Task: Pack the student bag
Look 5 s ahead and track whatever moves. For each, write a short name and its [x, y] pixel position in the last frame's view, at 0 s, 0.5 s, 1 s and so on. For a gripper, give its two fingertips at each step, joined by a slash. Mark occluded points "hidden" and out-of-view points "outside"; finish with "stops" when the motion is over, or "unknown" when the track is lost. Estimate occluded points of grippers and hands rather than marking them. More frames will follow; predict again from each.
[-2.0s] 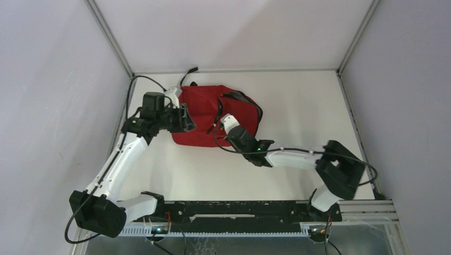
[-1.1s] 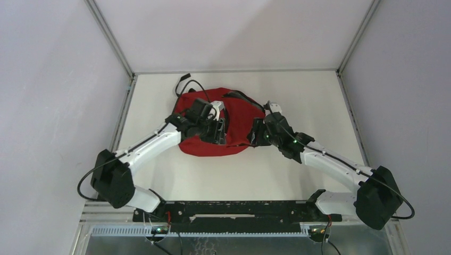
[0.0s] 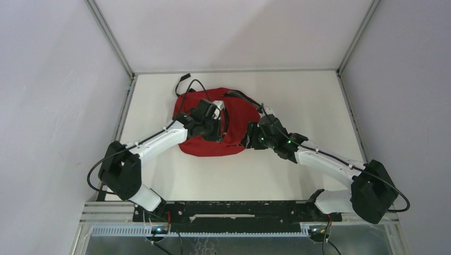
robot's left gripper: [221, 140]/[221, 140] [222, 130]/[222, 130] [228, 125]/[228, 125] [217, 127]/[225, 127] [212, 133]/[222, 133] [219, 133]/[225, 133] [222, 134]/[222, 134] [222, 127]/[222, 127] [223, 122]/[223, 122] [220, 113]/[220, 113] [208, 94]/[208, 94]
robot's right gripper: [241, 142]/[251, 142] [233, 141]/[242, 140] [227, 140]/[236, 139] [225, 136]/[233, 135] [226, 135]/[234, 135] [226, 136]/[234, 136] [225, 136]/[234, 136] [225, 135]/[227, 135] [223, 135]/[223, 135] [226, 145]/[226, 145] [226, 146]/[226, 146]

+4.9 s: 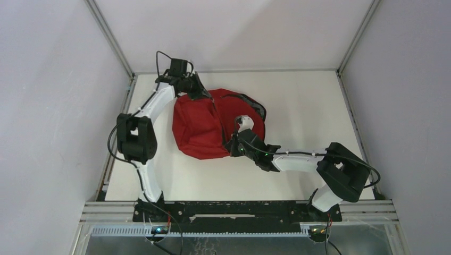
robot's left gripper: [210, 96]/[210, 96] [213, 96]/[213, 96] [195, 76]/[205, 72] [211, 117]/[227, 116] [226, 125]/[226, 125] [215, 114]/[215, 114] [216, 111]/[216, 111] [211, 111]/[221, 108] [181, 114]/[191, 108] [185, 126]/[194, 120] [193, 142]/[202, 136]
robot's right gripper: [226, 147]/[226, 147] [227, 145]/[227, 145] [252, 126]/[262, 127] [261, 114]/[271, 119] [260, 117]/[260, 117] [260, 136]/[269, 140] [251, 147]/[257, 147] [218, 143]/[224, 140] [211, 148]/[218, 143] [214, 149]/[216, 147] [218, 147]/[218, 147]

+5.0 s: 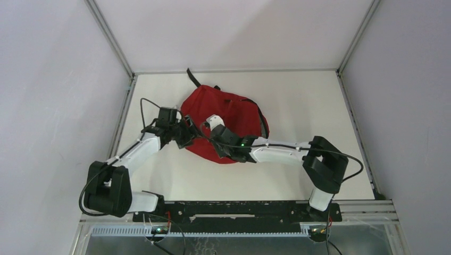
red backpack: [220, 125] [221, 125] [220, 124] [210, 124] [208, 125] stops
robot's left gripper: [194, 143]/[203, 136] [202, 143]/[208, 138] [198, 139]/[198, 139] [178, 133]/[178, 133] [178, 127]/[195, 123] [199, 149]/[215, 147] [198, 159]/[214, 152] [197, 167]/[212, 160] [200, 166]/[208, 162] [203, 162]/[203, 162] [202, 160]/[202, 160]
robot's right gripper: [218, 147]/[218, 147] [223, 153]/[223, 153] [238, 157]/[238, 157] [260, 144]/[260, 144] [254, 146]/[254, 146] [236, 153]/[241, 153] [227, 154]/[234, 156] [226, 156]/[230, 157] [228, 156]/[228, 156] [231, 155]/[231, 155] [241, 147]/[241, 147]

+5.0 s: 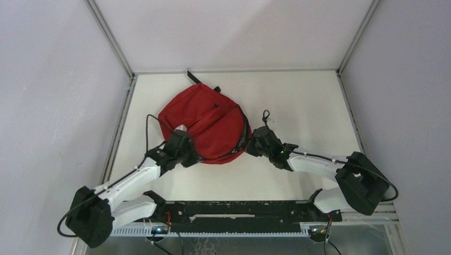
red backpack: [206, 125] [204, 125] [204, 125] [204, 125] [204, 125] [204, 125] [204, 133] stops
robot's left gripper: [201, 159]/[201, 159] [192, 157]/[192, 157] [205, 151]/[221, 156] [223, 144]/[239, 153] [233, 140]/[240, 143] [235, 143]/[235, 143] [223, 163]/[223, 163] [221, 167]/[221, 167] stops
robot's right gripper: [242, 145]/[242, 145] [255, 133]/[255, 133] [253, 131]/[253, 131] [253, 133]/[253, 133] [255, 132]/[255, 132] [255, 130]/[255, 130] [252, 124]/[252, 124] [251, 129]/[256, 135] [250, 148]/[253, 156] [245, 149]/[246, 154] [246, 149]/[246, 155]

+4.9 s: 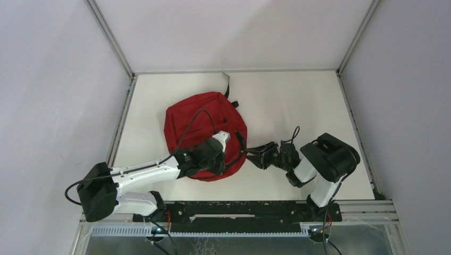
robot's right gripper: [246, 149]/[246, 155] [248, 149]/[248, 155] [246, 151]/[246, 157] [246, 150]/[246, 150] [248, 148]/[248, 150] [248, 148]/[248, 148] [251, 148]/[251, 148] [251, 145]/[251, 145] [247, 120]/[247, 120] [239, 117]/[239, 117] [239, 114]/[239, 114]

